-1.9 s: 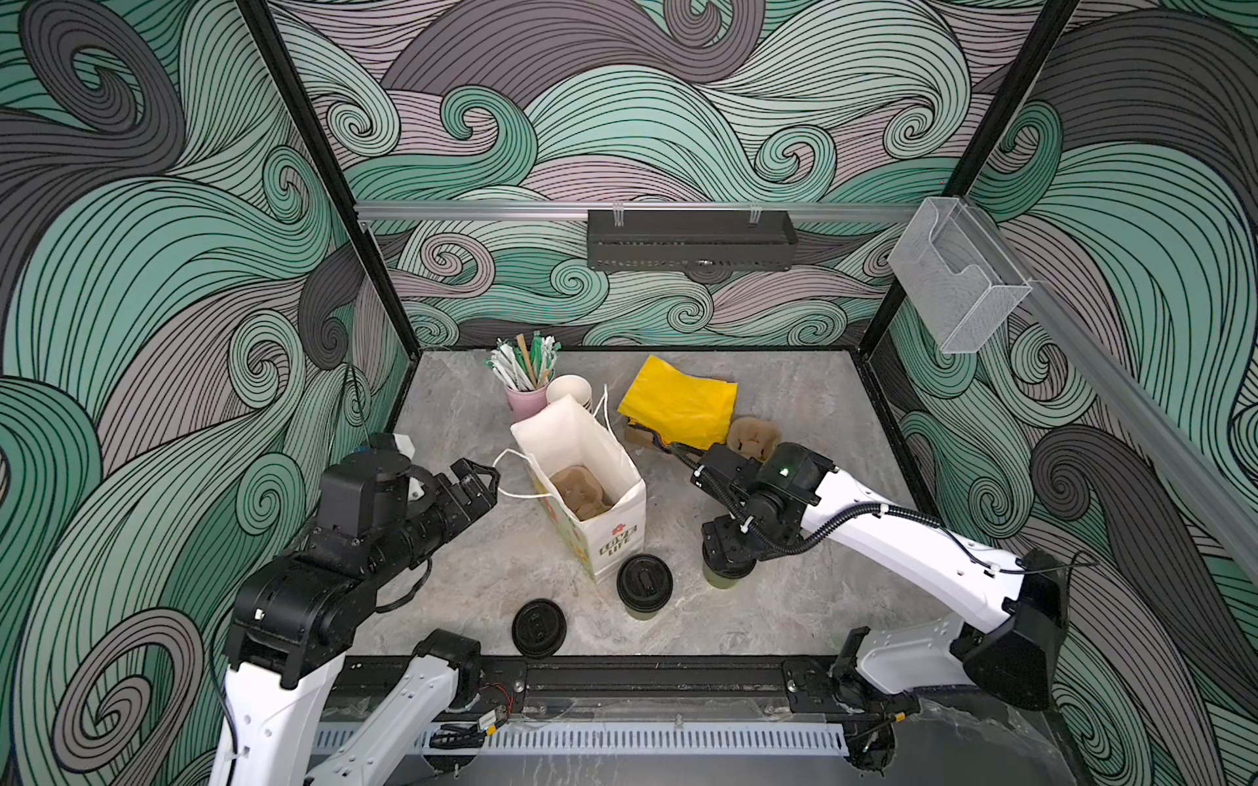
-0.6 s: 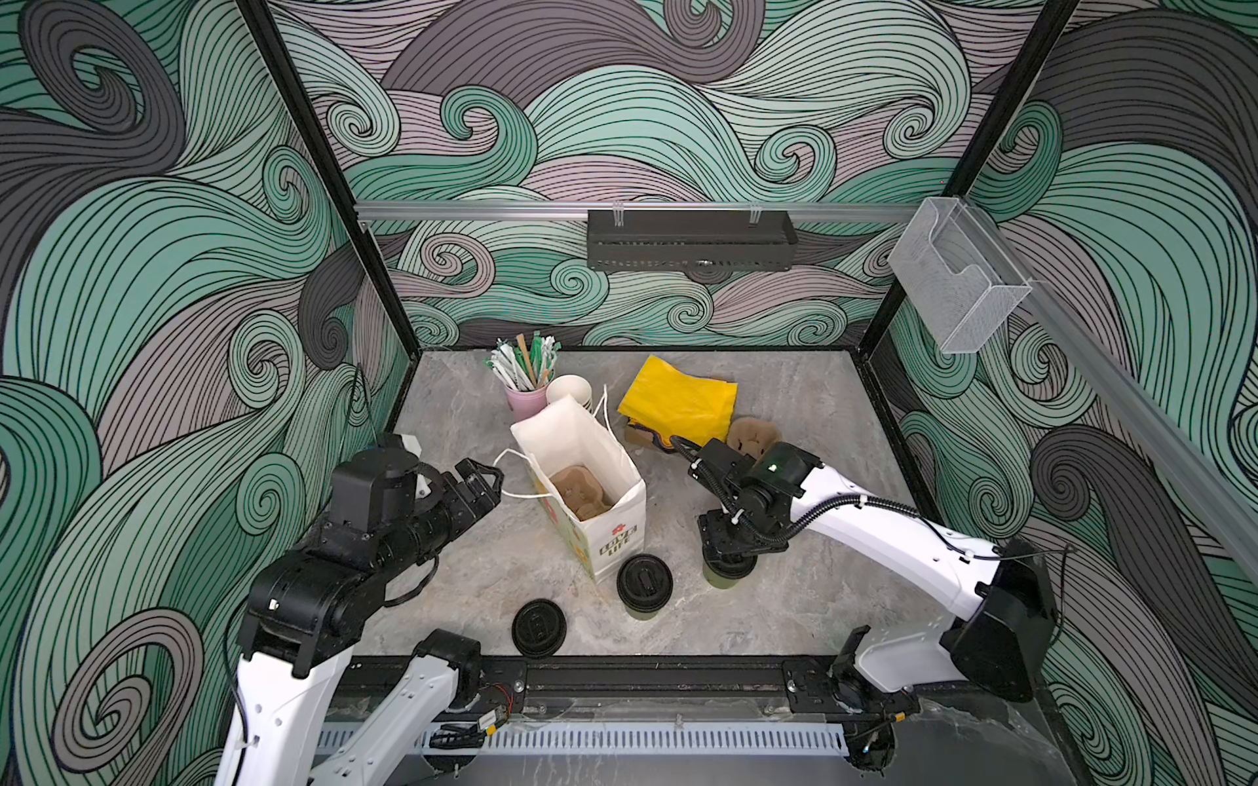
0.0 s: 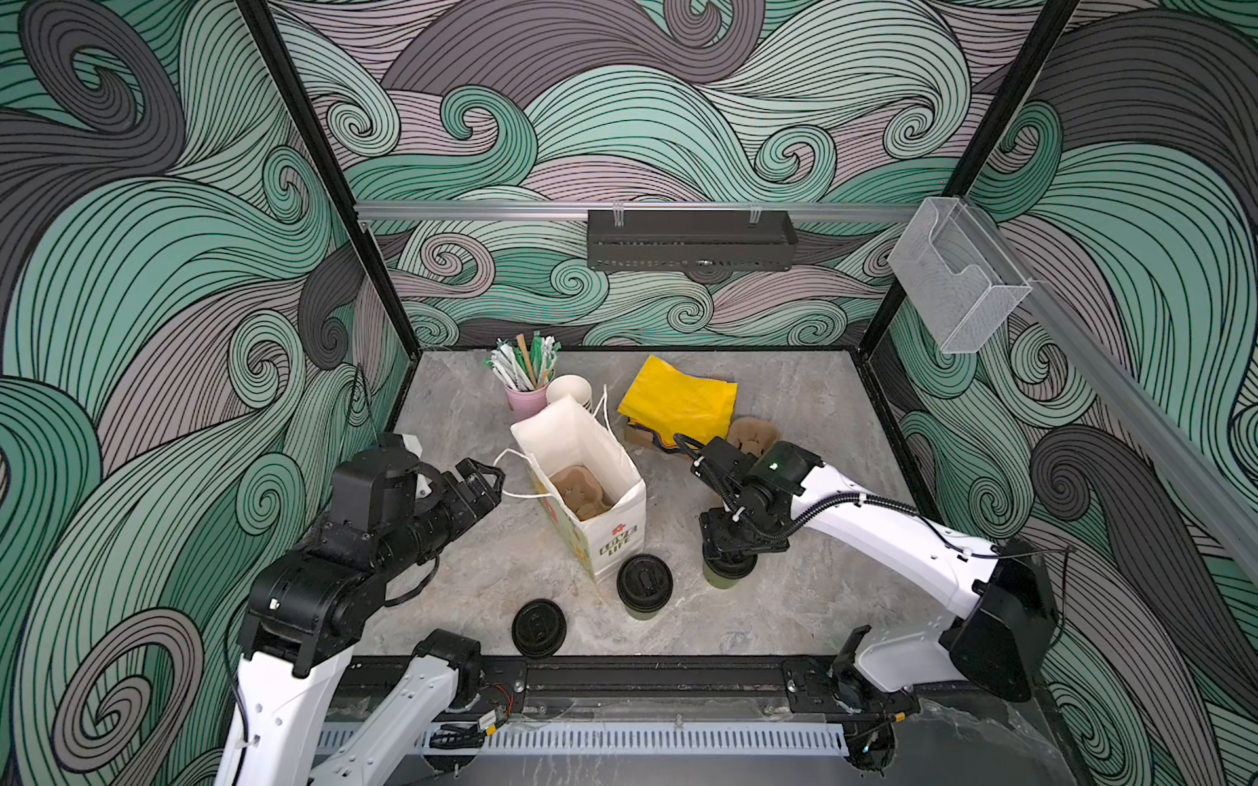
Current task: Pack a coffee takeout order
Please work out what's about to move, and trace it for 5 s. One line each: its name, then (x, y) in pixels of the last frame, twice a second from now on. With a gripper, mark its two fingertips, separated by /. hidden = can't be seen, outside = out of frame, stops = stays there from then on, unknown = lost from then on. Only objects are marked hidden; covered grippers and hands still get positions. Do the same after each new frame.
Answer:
green coffee cup with black lid: (727, 560) (727, 560) (727, 560) (728, 559) (734, 553) (718, 546) (666, 529) (648, 508) (640, 487) (633, 466) (630, 464)
white printed paper bag: (582, 487) (582, 487) (582, 487) (582, 487) (582, 487) (582, 487) (582, 487) (588, 484) (596, 480) (604, 476) (608, 478)
robot's left gripper: (462, 506)/(502, 471) (462, 506)/(502, 471) (463, 506)/(502, 471) (463, 505)/(503, 471) (454, 505)/(497, 468) (449, 481)/(499, 447) (502, 478)/(535, 458) (534, 483)/(552, 470) (554, 484)/(555, 483) (578, 472)/(579, 471) (593, 472)/(594, 471)
robot's right gripper: (710, 551)/(755, 547) (710, 552)/(752, 549) (710, 554)/(752, 550) (712, 554)/(751, 550) (726, 548)/(766, 544) (721, 551)/(759, 541) (671, 528)/(705, 513) (660, 517)/(694, 500) (665, 507)/(699, 490) (641, 470)/(676, 456) (655, 436)/(693, 425)

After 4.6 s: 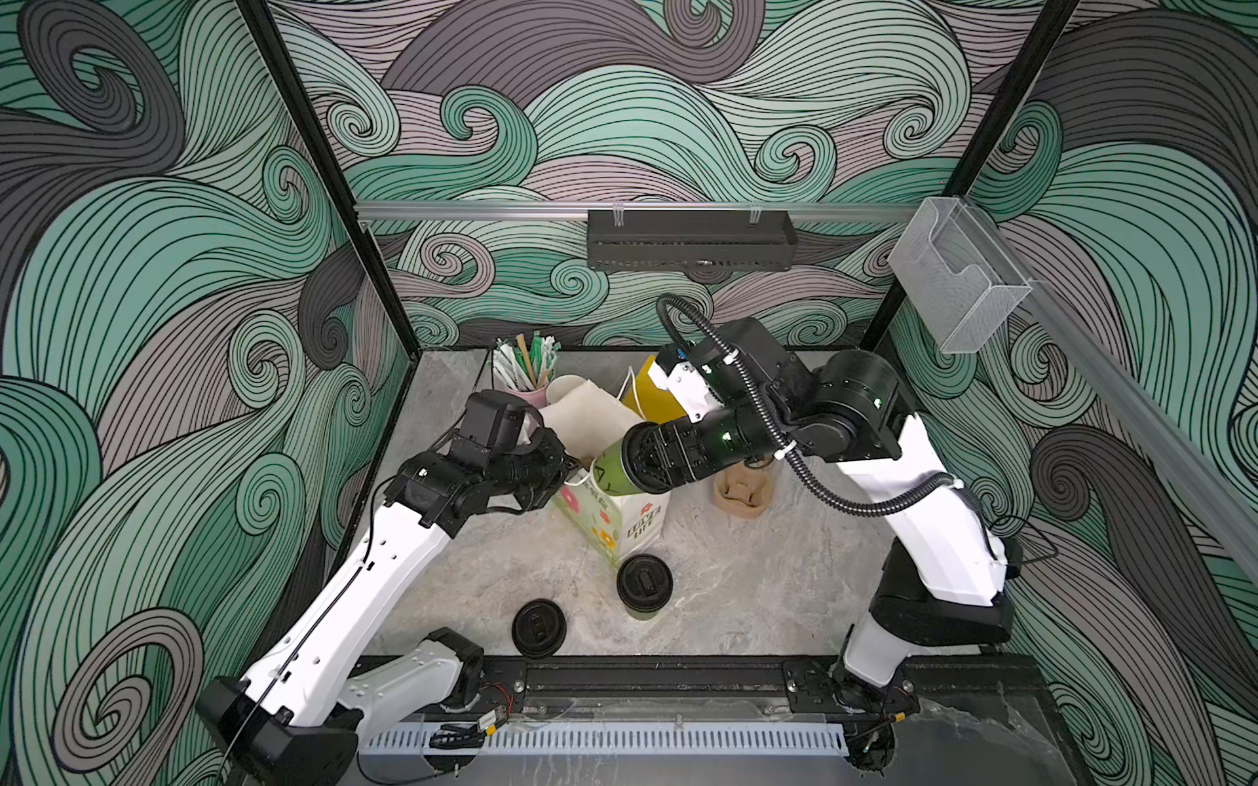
green coffee cup with black lid: (631, 462) (629, 464) (628, 467) (625, 472) (624, 479) (626, 486) (631, 492) (635, 493) (637, 493) (645, 495) (678, 501)
white printed paper bag: (605, 476) (609, 479) (612, 482) (613, 483) (613, 483) (614, 483) (616, 484) (617, 485) (620, 487) (630, 493) (661, 498)
green coffee cup with black lid: (645, 586) (645, 587) (645, 589) (645, 589) (645, 589) (645, 589) (645, 589) (645, 589) (646, 591) (651, 597) (660, 606)
brown pulp cup carrier: hidden hidden (617, 501) (617, 501) (617, 501) (617, 501) (617, 501) (617, 501) (620, 502) (629, 504) (658, 506)
robot's left gripper: (581, 467)/(581, 465) (593, 475)/(593, 474) (567, 484)/(584, 460) (549, 477)/(573, 454) (543, 481)/(566, 463) (543, 482)/(565, 465) (526, 474)/(557, 454) (506, 453)/(555, 436) (522, 438)/(558, 434) (566, 441)/(570, 441) (604, 442)/(605, 441)
robot's right gripper: (640, 464)/(676, 450) (650, 438)/(688, 427) (627, 459)/(663, 445) (615, 471)/(653, 456) (611, 473)/(648, 461) (611, 481)/(648, 469) (617, 490)/(654, 477) (622, 493)/(660, 480) (622, 491)/(660, 478) (630, 488)/(668, 475) (667, 496)/(705, 481)

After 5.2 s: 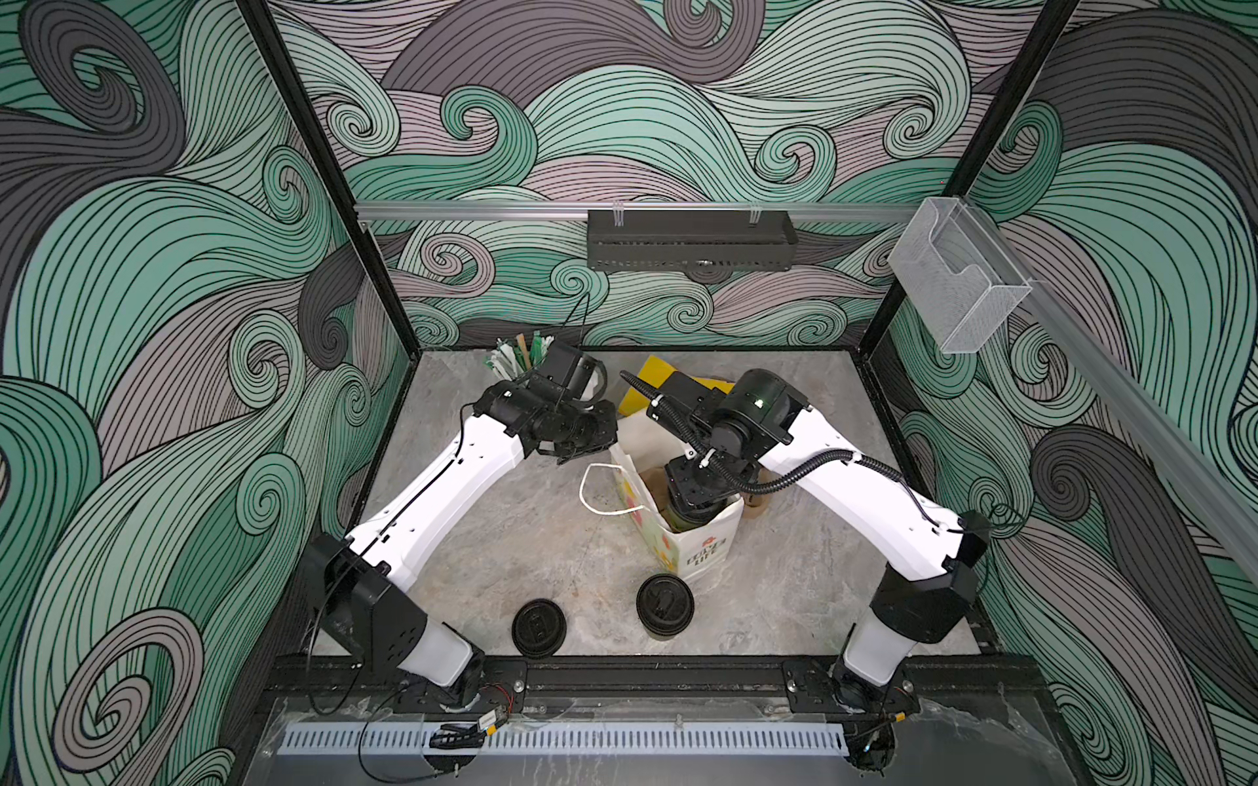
green coffee cup with black lid: (694, 503) (707, 506) (715, 508) (711, 511) (708, 515) (708, 515) (709, 518) (711, 524) stops
white printed paper bag: (676, 499) (691, 505) (700, 509) stops
robot's left gripper: (615, 440)/(617, 440) (632, 444)/(643, 441) (609, 422)/(643, 416) (583, 465)/(615, 457) (601, 500)/(624, 492) (613, 496)/(626, 490) stops
robot's right gripper: (681, 501)/(719, 486) (699, 504)/(738, 492) (702, 501)/(741, 490) (694, 508)/(732, 495) (690, 510)/(728, 498) (694, 510)/(732, 497) (694, 518)/(730, 504) (698, 531)/(734, 516) (701, 542)/(736, 528) stops

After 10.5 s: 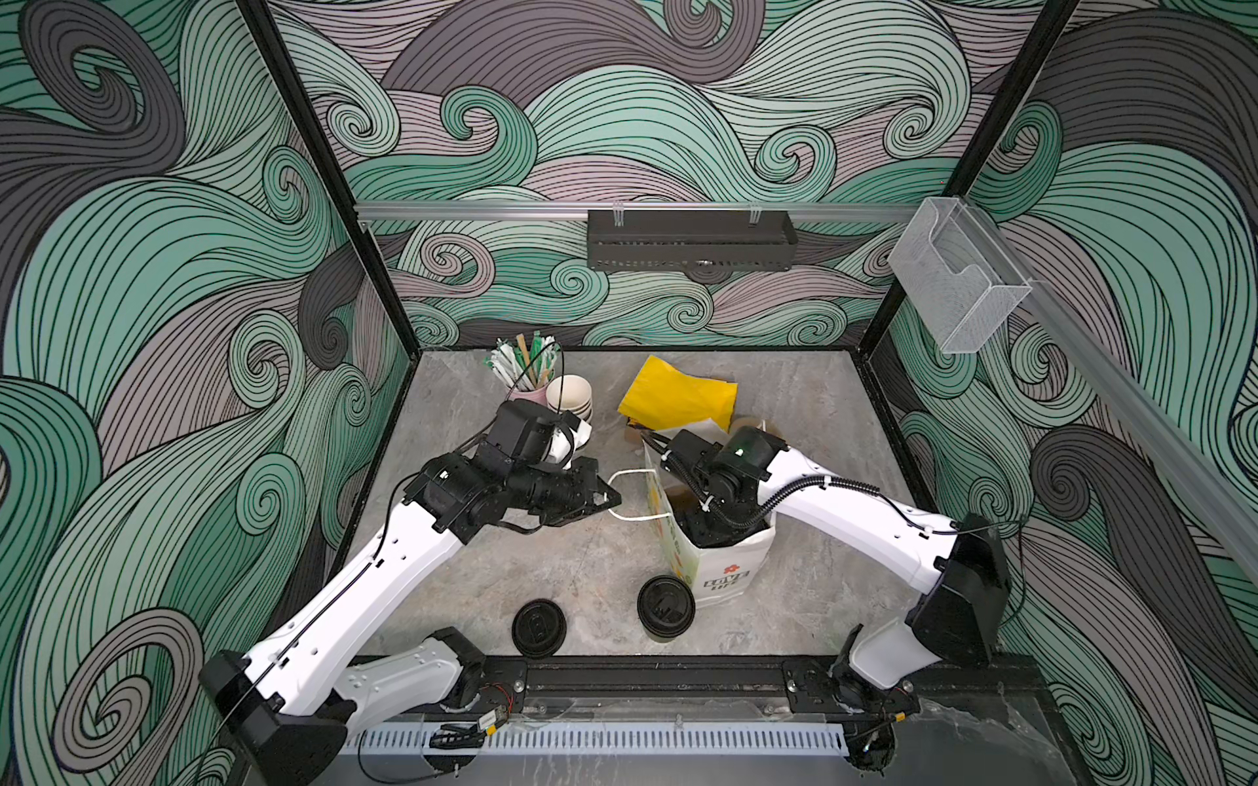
robot's left gripper: (618, 501)/(619, 500) (618, 501)/(619, 500) (618, 501)/(619, 500) (619, 499)/(621, 498) (607, 483)/(632, 475) (544, 444)/(580, 436) (546, 459)/(582, 451) (548, 459)/(583, 452) (548, 459)/(583, 452) (548, 459)/(583, 451) (548, 488)/(583, 481)
robot's right gripper: (691, 549)/(739, 539) (686, 530)/(737, 522) (676, 497)/(727, 489) (677, 463)/(724, 454) (776, 504)/(816, 501) (742, 514)/(777, 510) (754, 506)/(769, 504) (763, 502)/(767, 501) (767, 496)/(768, 496) (745, 494)/(778, 487) (757, 501)/(792, 497)

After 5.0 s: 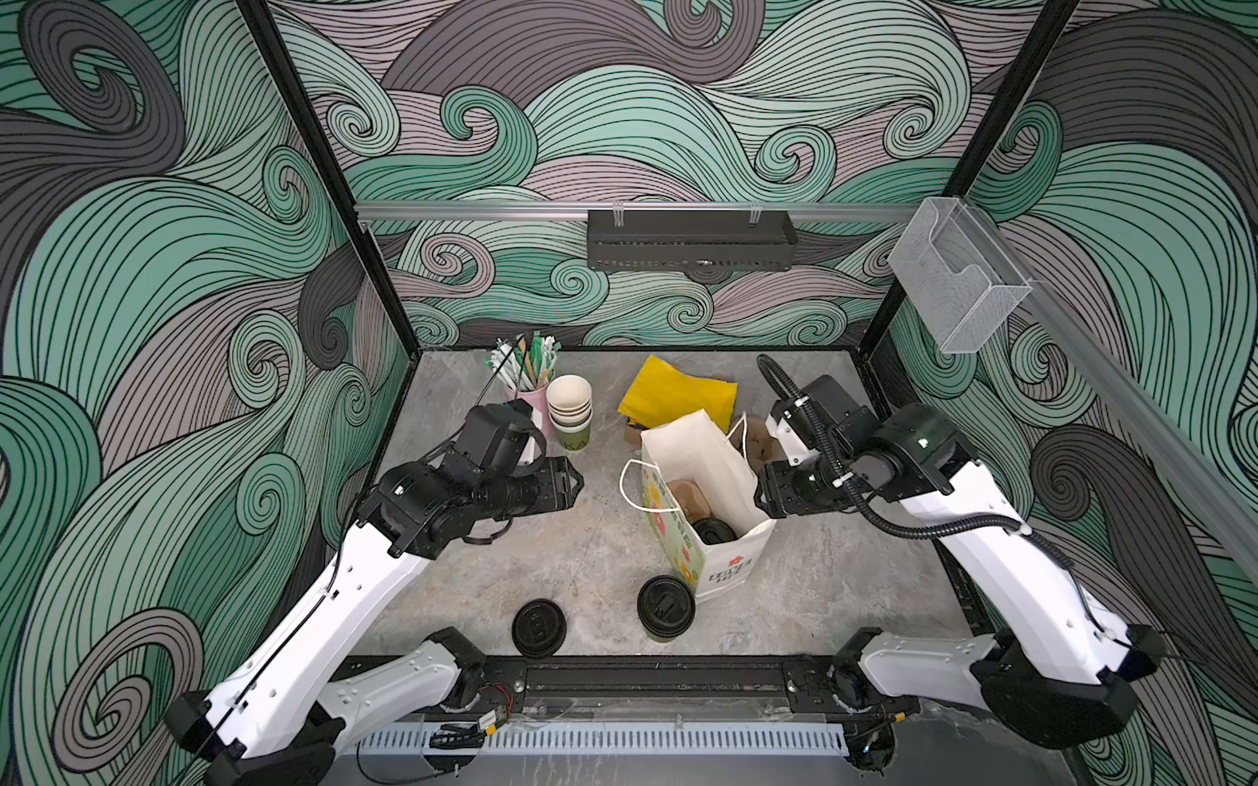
robot's left gripper: (548, 488)/(583, 481) (548, 488)/(582, 481) (548, 487)/(582, 480) (548, 487)/(582, 480) (549, 488)/(582, 481) (513, 512)/(546, 497) (483, 538)/(512, 516) stops
robot's right gripper: (757, 501)/(792, 497) (755, 496)/(766, 494) (771, 490)/(775, 489) (764, 493)/(788, 489) (749, 492)/(779, 485) (663, 596)/(693, 572) (645, 628)/(685, 604) (649, 615)/(696, 594) stops

